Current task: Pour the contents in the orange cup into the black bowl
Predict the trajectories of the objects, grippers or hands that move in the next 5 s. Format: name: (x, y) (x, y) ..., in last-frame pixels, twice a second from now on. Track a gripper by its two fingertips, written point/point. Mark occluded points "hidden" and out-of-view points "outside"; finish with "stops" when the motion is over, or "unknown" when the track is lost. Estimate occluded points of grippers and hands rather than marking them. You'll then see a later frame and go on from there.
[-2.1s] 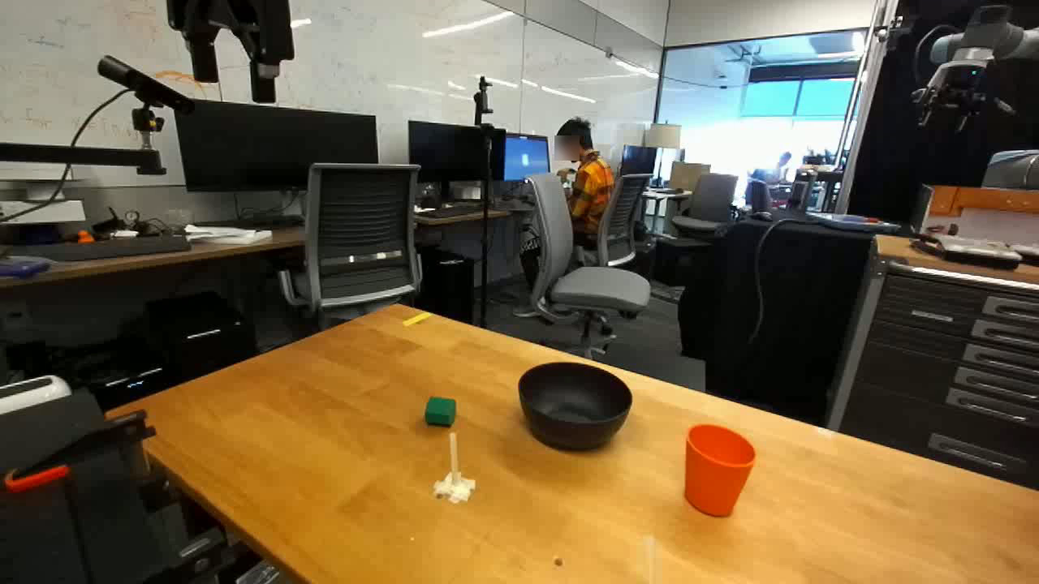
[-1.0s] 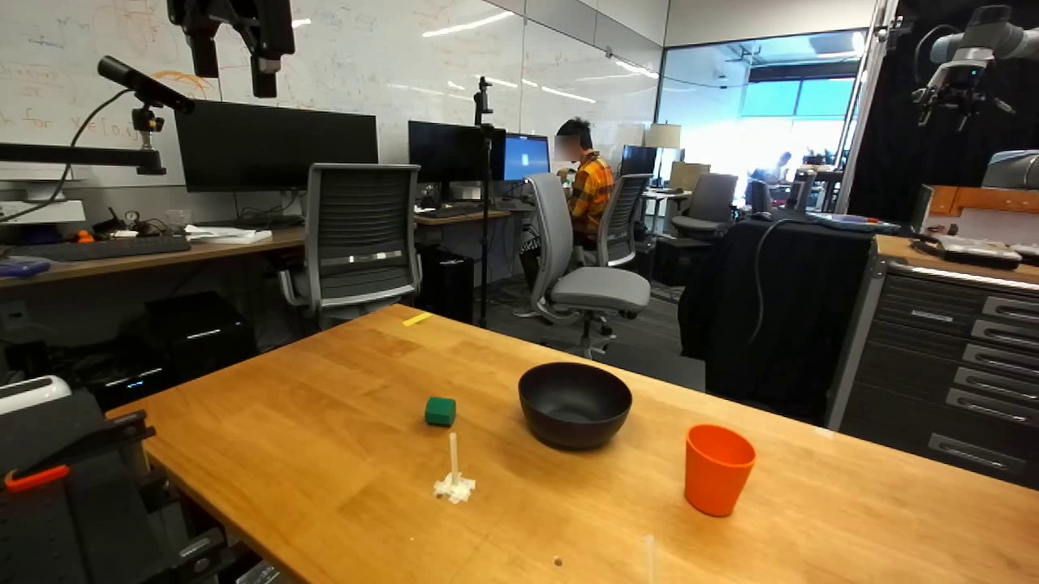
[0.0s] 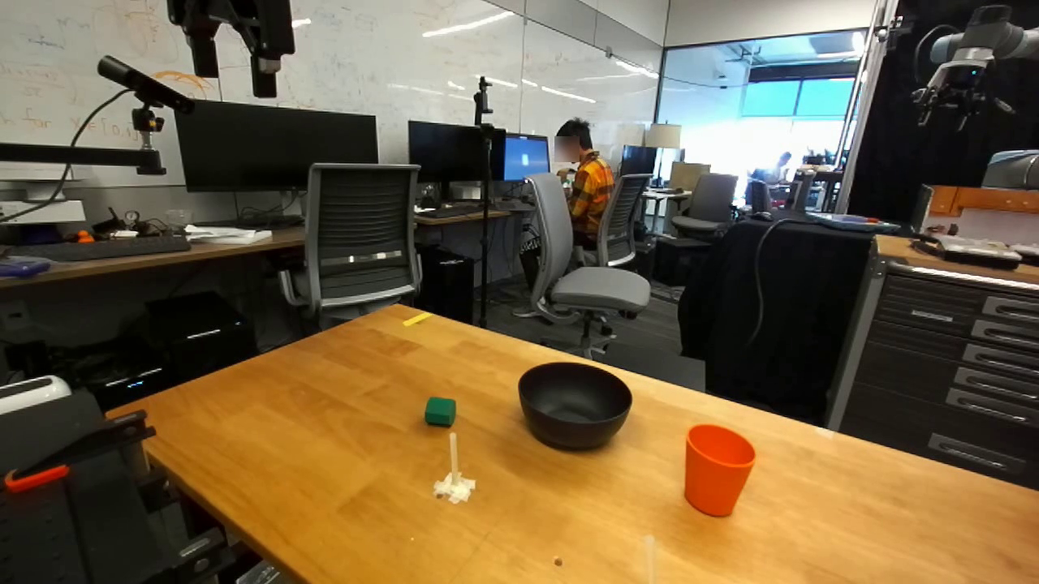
gripper: (268, 96)/(214, 79) (281, 93)/(228, 77) (355, 55)/(308, 43) (482, 6)/outside (512, 9)/(466, 2) (523, 13)/(478, 6) outside (683, 42)/(643, 35) (720, 97)/(683, 88) (751, 162)/(712, 147) (774, 214)/(734, 194)

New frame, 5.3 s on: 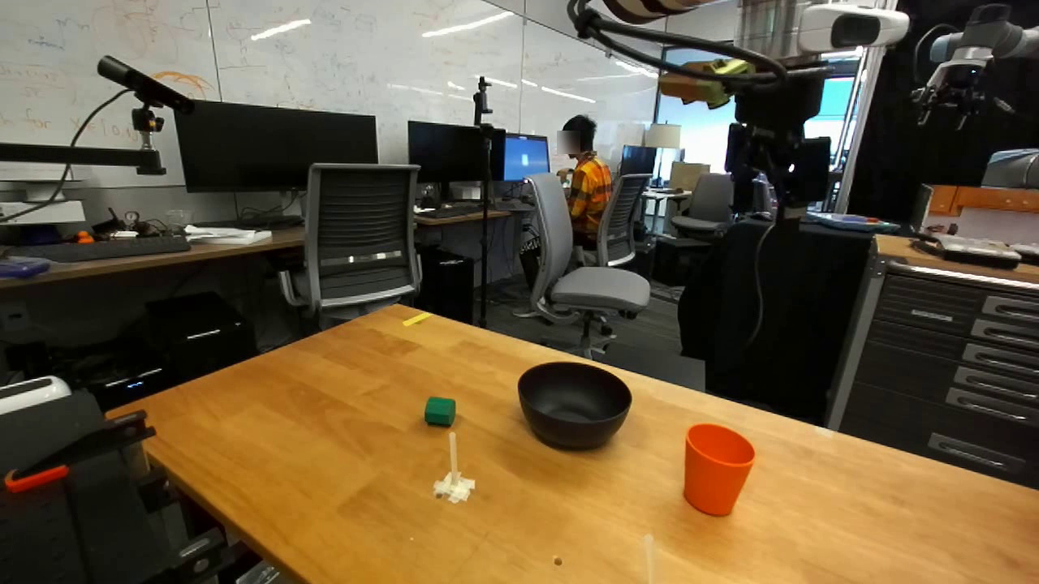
gripper: (788, 239)/(746, 216) (806, 291)/(758, 261) (808, 343)/(759, 308) (794, 384)/(747, 345) (795, 402)/(748, 361) (801, 439)/(750, 392) (814, 468)/(756, 417) (801, 477)/(741, 426) (776, 482)/(719, 432) (766, 497)/(710, 445) (766, 495)/(712, 444)

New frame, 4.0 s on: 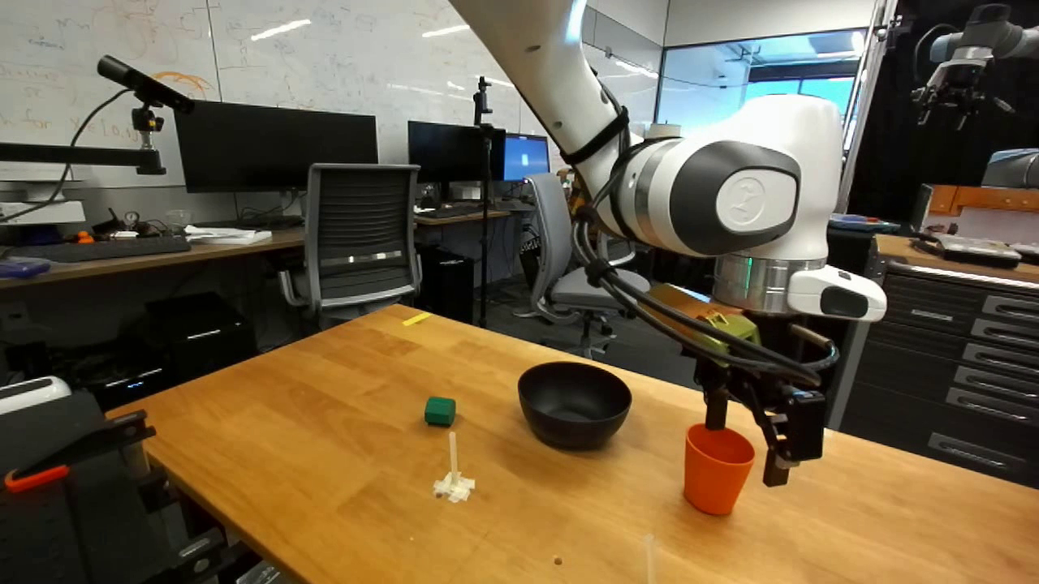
orange cup: (718, 469) (718, 469) (718, 469) (718, 469) (718, 469) (720, 461) (723, 451) (726, 436) (726, 409) (719, 398) (687, 408)
gripper: (776, 482)/(719, 432) (766, 497)/(710, 445) (766, 495)/(712, 444) (772, 501)/(719, 449) (770, 496)/(734, 459) (752, 481)/(746, 474) (749, 473)/(746, 470) (749, 447)/(746, 444) (753, 412)/(749, 410) (748, 398)/(745, 397) (706, 412)/(702, 411)

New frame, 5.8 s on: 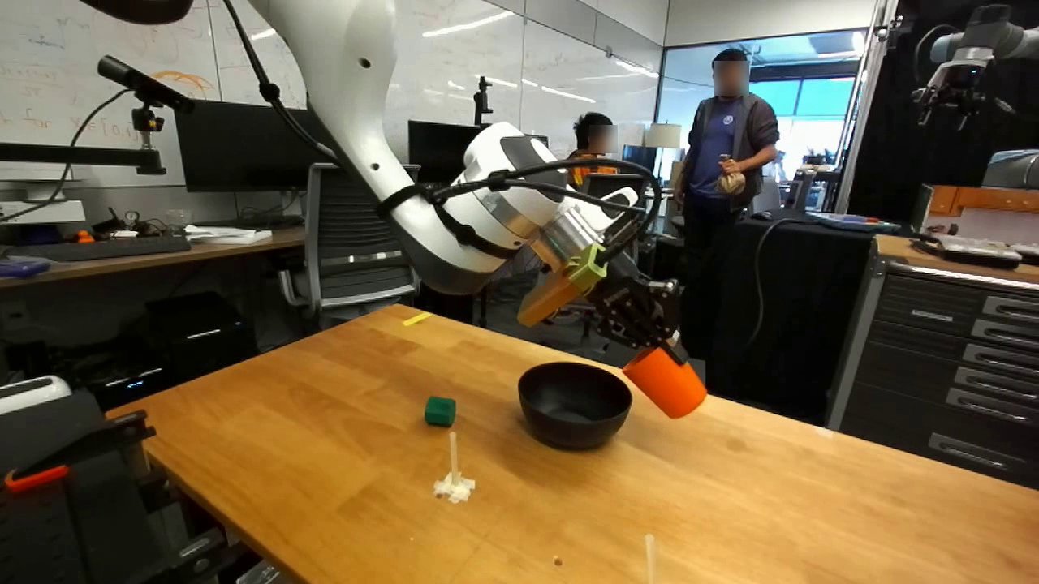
orange cup: (666, 380) (644, 394) (629, 395) (623, 378) (619, 357) (632, 326) (621, 353) (598, 374) (591, 360) (594, 347) (601, 341)
gripper: (682, 360)/(678, 361) (663, 371)/(660, 373) (636, 378)/(633, 380) (627, 358)/(625, 359) (623, 342)/(621, 344) (636, 296)/(635, 298) (622, 334)/(620, 336) (599, 353)/(598, 355) (592, 340)/(591, 342) (594, 327)/(593, 329) (601, 323)/(600, 325)

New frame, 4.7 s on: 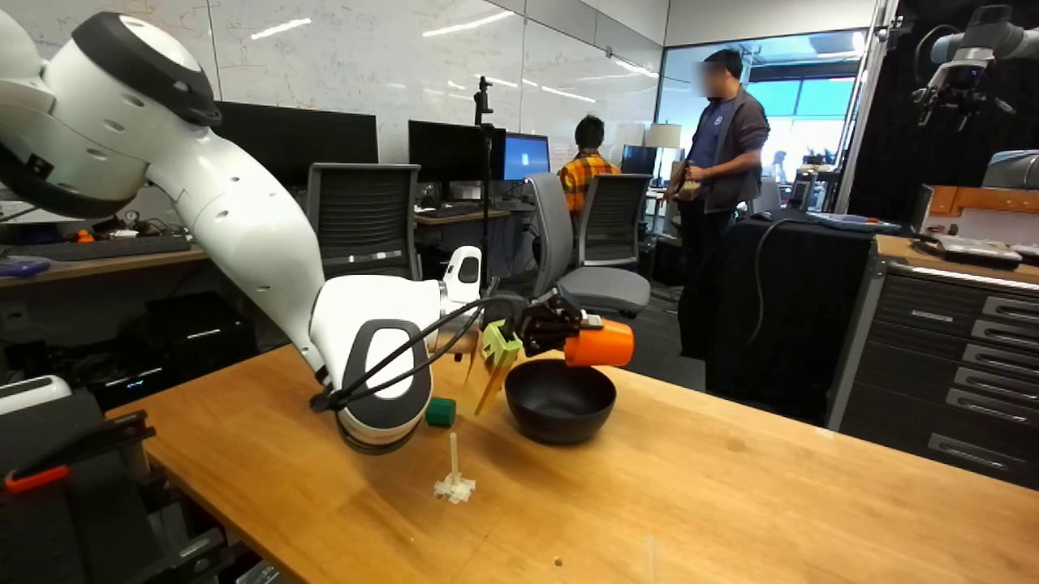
orange cup: (597, 342) (605, 341) (607, 330) (608, 319) (610, 310) (616, 318) (618, 322) (616, 312) (614, 297) (617, 285) (620, 280)
white and green bottle caps: hidden hidden hidden hidden hidden (563, 360) (562, 398) (559, 407) stops
gripper: (597, 325)/(596, 327) (604, 322)/(603, 324) (607, 321)/(605, 323) (603, 298)/(602, 300) (607, 293)/(606, 295) (613, 299)/(612, 301) (615, 305)/(614, 307) (613, 296)/(611, 298) (608, 276)/(607, 279) (612, 266)/(611, 269) (615, 259)/(614, 262)

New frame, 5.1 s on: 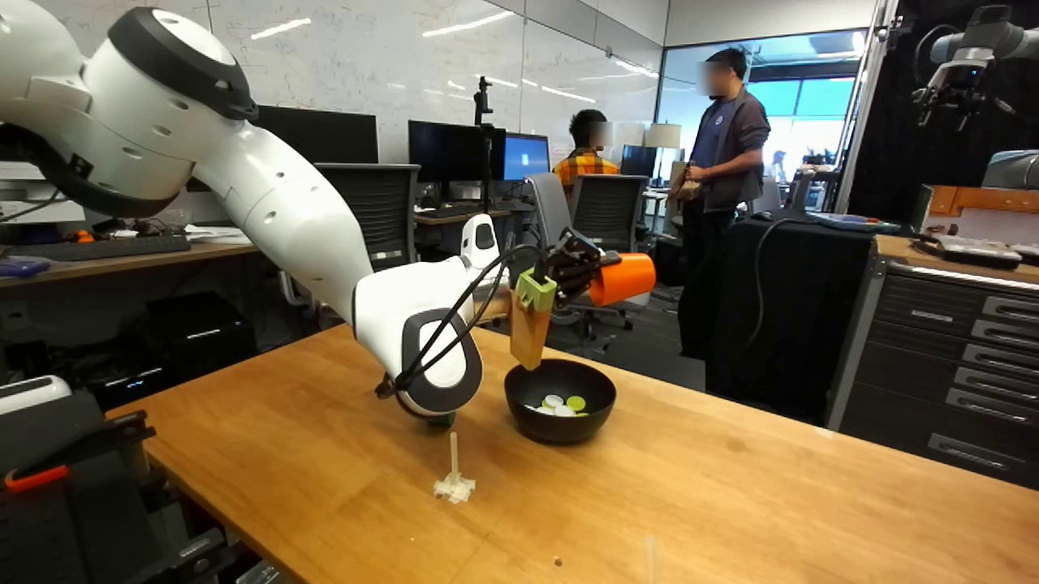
orange cup: (620, 279) (617, 295) (603, 310) (583, 273) (582, 246) (585, 225) (579, 222) (565, 196) (539, 165) (571, 172) (603, 207)
gripper: (615, 259)/(614, 261) (614, 278)/(613, 280) (600, 293)/(598, 295) (580, 258)/(579, 260) (587, 227)/(585, 229) (598, 202)/(595, 203) (595, 206)/(592, 206) (599, 187)/(596, 188) (560, 153)/(557, 153) (592, 165)/(589, 164) (625, 208)/(623, 206)

